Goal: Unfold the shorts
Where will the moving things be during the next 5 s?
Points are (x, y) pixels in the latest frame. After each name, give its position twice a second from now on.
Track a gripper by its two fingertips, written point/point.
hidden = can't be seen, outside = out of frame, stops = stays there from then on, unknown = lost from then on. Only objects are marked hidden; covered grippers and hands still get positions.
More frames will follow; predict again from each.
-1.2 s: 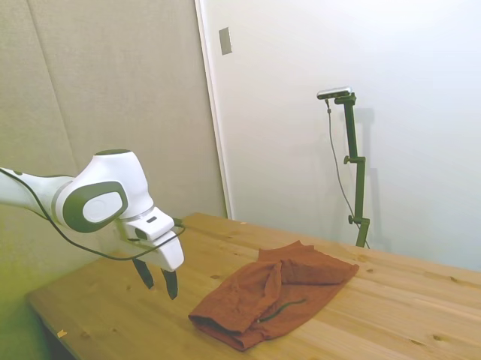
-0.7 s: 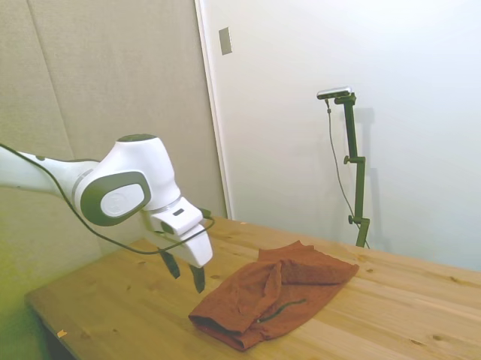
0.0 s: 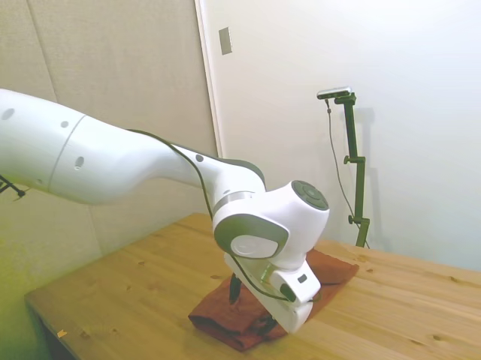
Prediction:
rust-orange shorts: (269, 294) (269, 294) (269, 294) (268, 294) (265, 293) (260, 292) (256, 292) stops
gripper: (259, 334)/(235, 304) (252, 326)/(229, 298) (241, 323)/(226, 305) (237, 317)/(231, 310) (218, 297)/(218, 297) (186, 276)/(186, 276) (177, 277)/(175, 277) (180, 258)/(167, 251) (272, 264)/(250, 249) (310, 290)/(296, 267) (316, 293)/(303, 270)

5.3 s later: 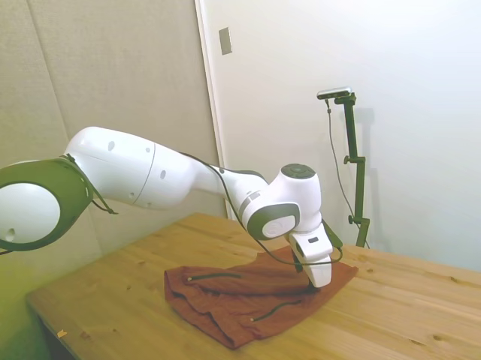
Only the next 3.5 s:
gripper: (311, 292)/(300, 273) (305, 288)/(299, 277) (293, 259)/(292, 257) (269, 225)/(269, 225) (245, 223)/(245, 223) (235, 222)/(233, 220) (241, 226)/(231, 220) (224, 238)/(207, 230)

